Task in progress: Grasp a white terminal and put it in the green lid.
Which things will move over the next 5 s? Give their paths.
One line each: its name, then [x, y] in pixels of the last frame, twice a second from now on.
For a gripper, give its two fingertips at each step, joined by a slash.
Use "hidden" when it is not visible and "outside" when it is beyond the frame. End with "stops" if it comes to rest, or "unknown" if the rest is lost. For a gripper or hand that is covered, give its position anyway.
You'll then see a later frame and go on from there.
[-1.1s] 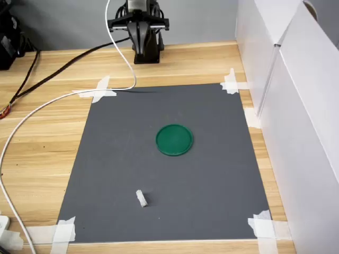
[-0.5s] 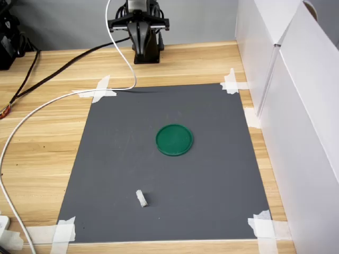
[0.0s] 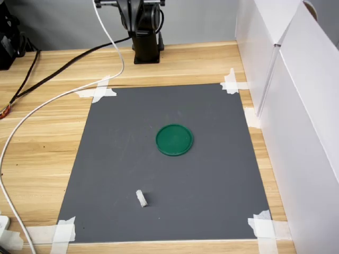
gripper: [135, 38]/[134, 38] [116, 41]/[116, 41] [123, 77]/[123, 77] [115, 121]/[115, 121] [133, 138]/[104, 154] [153, 152]/[118, 179] [151, 173]/[120, 199] [160, 179]/[132, 204] [157, 182]/[129, 206] [153, 187]/[125, 210] [148, 193]/[133, 204]

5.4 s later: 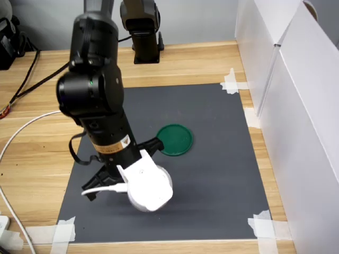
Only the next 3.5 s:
white terminal: hidden hidden [171, 122] [172, 126] hidden hidden [166, 133] [166, 133]
gripper: [143, 191]/[138, 195] [145, 146]/[141, 149] [165, 120]/[162, 124] [174, 124]/[171, 127] [176, 124]/[170, 134] [182, 121]/[167, 141] [177, 59]/[175, 60] outside

